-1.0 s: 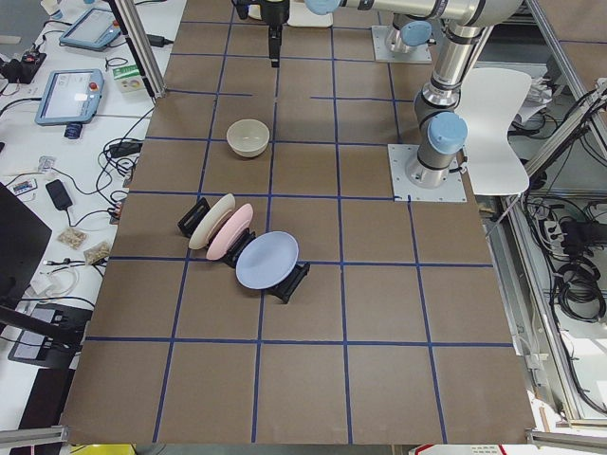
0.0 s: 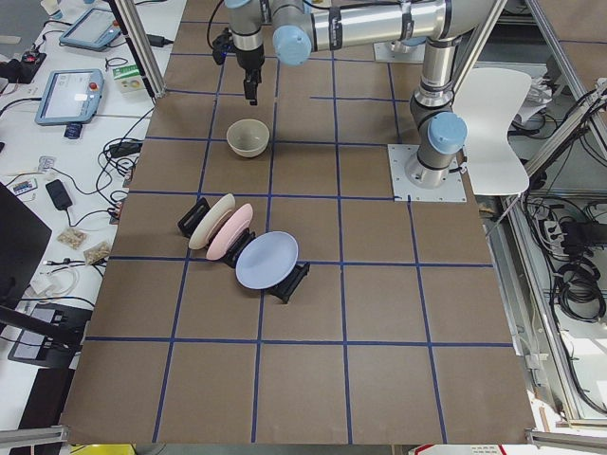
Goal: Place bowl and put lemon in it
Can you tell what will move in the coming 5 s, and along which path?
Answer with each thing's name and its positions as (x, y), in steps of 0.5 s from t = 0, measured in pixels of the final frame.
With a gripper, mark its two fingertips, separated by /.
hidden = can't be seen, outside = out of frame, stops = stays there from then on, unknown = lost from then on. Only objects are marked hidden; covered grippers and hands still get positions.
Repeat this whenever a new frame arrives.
cream bowl: (248, 137) (248, 137) (248, 137) (248, 130) (250, 116) (252, 102) (261, 92) (268, 87) stops
left gripper: (253, 104)/(249, 98) (244, 141)/(240, 134) (243, 160)/(239, 153) (246, 154)/(242, 148) (249, 136)/(246, 131) (253, 118)/(251, 115) (263, 107)/(262, 103) (269, 99)/(268, 94) (267, 96)/(266, 89) (266, 89)/(265, 81) (271, 82)/(269, 75)

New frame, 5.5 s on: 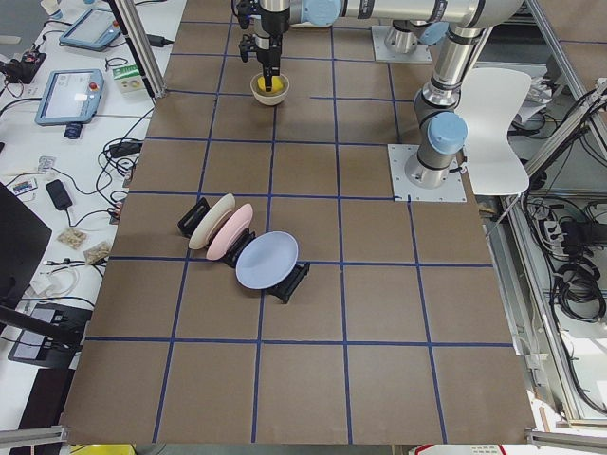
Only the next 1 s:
right gripper: (268, 91)/(268, 81) (270, 82)/(270, 72) (271, 72)/(271, 64)

